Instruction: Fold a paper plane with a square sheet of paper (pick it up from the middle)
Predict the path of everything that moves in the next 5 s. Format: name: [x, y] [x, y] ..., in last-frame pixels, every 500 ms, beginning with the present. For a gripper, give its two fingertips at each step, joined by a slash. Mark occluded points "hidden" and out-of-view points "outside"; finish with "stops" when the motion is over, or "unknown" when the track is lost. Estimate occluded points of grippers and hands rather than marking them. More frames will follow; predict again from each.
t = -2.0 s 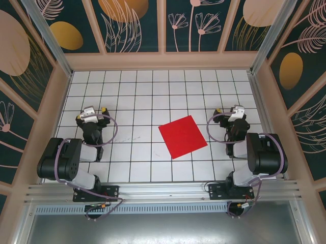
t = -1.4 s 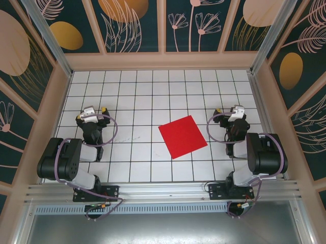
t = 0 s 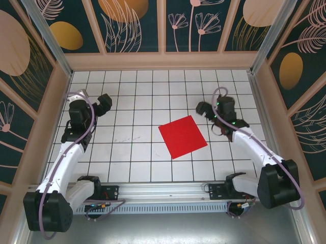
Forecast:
red paper sheet: [183, 137] [183, 137] [174, 137] [170, 137] [170, 137] [170, 137] [170, 137] [168, 136] [165, 135] [161, 134] [156, 131]
robot's left gripper: [91, 105]/[106, 96] [98, 110]/[112, 103] [103, 114]/[115, 106] [111, 123]/[122, 115] [112, 125]/[123, 116] [112, 126]/[123, 117] [111, 126]/[123, 117] [112, 126]/[123, 117] [112, 126]/[123, 118] [117, 124]/[126, 117] [130, 126]/[136, 120]
robot's right gripper: [200, 106]/[215, 114] [180, 131]/[194, 137] [173, 136]/[187, 143] [153, 128]/[170, 131] [160, 132]/[176, 132] [163, 133]/[176, 132] [161, 135]/[176, 133] [162, 137]/[175, 136] [164, 136]/[175, 135] [155, 126]/[158, 127] [155, 124]/[157, 126]

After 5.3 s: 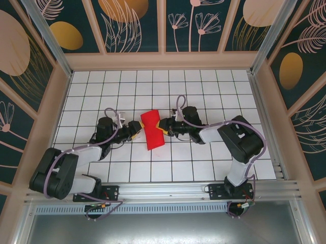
red paper sheet: [153, 129] [152, 129] [156, 134] [157, 135] stops
robot's left gripper: [140, 131]/[143, 126] [147, 130]/[148, 128] [150, 128]/[150, 128] [151, 131]/[151, 131] [146, 131]/[151, 127] [137, 127]/[148, 120] [138, 128]/[150, 121] [142, 130]/[152, 123] [148, 130]/[156, 125] [152, 130]/[156, 128] [152, 132]/[155, 130]
robot's right gripper: [156, 126]/[158, 128] [156, 125]/[158, 128] [160, 127]/[168, 133] [160, 129]/[168, 132] [163, 131]/[169, 133] [164, 132]/[169, 133] stops

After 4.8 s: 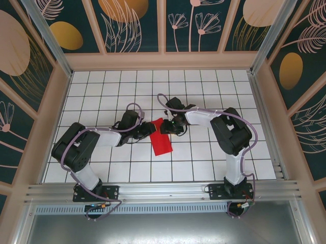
robot's right gripper: [164, 134]/[170, 134] [164, 134]/[170, 134] [163, 134]/[170, 134] [164, 122]/[169, 122] [157, 127]/[158, 127] [162, 130]/[162, 130] [165, 126]/[165, 126] [164, 124]/[164, 124] [158, 123]/[158, 123] [164, 116]/[164, 116] [159, 121]/[159, 121]

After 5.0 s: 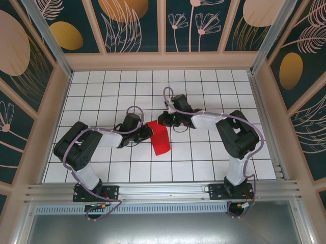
robot's left gripper: [151, 133]/[152, 133] [151, 133]/[152, 133] [151, 134]/[152, 133] [152, 133]/[152, 133] [152, 133]/[152, 133] [152, 133]/[152, 133] [152, 128]/[154, 127] [160, 127]/[160, 126] [163, 129]/[163, 129] stops
robot's right gripper: [159, 122]/[159, 122] [160, 135]/[160, 135] [165, 139]/[165, 139] [164, 137]/[164, 137] [162, 142]/[162, 142] [174, 151]/[175, 151] [166, 134]/[166, 134] [164, 135]/[164, 135] [164, 136]/[164, 136] [164, 138]/[164, 138] [164, 143]/[164, 143]

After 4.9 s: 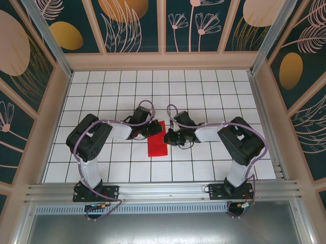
robot's left gripper: [161, 130]/[161, 130] [161, 128]/[162, 128] [162, 131]/[163, 130] [161, 134]/[161, 133] [160, 133]/[160, 133] [161, 129]/[162, 129] [164, 131]/[165, 131] [163, 131]/[163, 131] [161, 126]/[162, 126] [156, 116]/[156, 116] [160, 120]/[160, 120]
robot's right gripper: [164, 142]/[164, 142] [163, 142]/[164, 143] [163, 146]/[164, 146] [163, 146]/[163, 146] [165, 154]/[165, 154] [167, 148]/[167, 148] [166, 144]/[166, 144] [166, 144]/[166, 144] [166, 144]/[166, 144] [165, 144]/[166, 144] [164, 135]/[164, 135]

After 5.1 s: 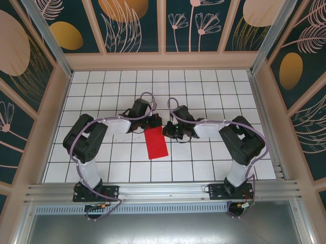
robot's left gripper: [161, 122]/[162, 122] [161, 127]/[161, 127] [161, 127]/[161, 127] [161, 127]/[161, 127] [157, 118]/[163, 116] [137, 126]/[148, 121] [132, 140]/[143, 133] [137, 148]/[146, 141] [141, 155]/[148, 149] [144, 155]/[150, 150] [148, 153]/[153, 149]
robot's right gripper: [163, 134]/[163, 134] [162, 137]/[162, 137] [164, 146]/[164, 146] [165, 154]/[165, 154] [165, 145]/[167, 145] [164, 149]/[167, 149] [159, 143]/[162, 144] [157, 128]/[159, 129] stops

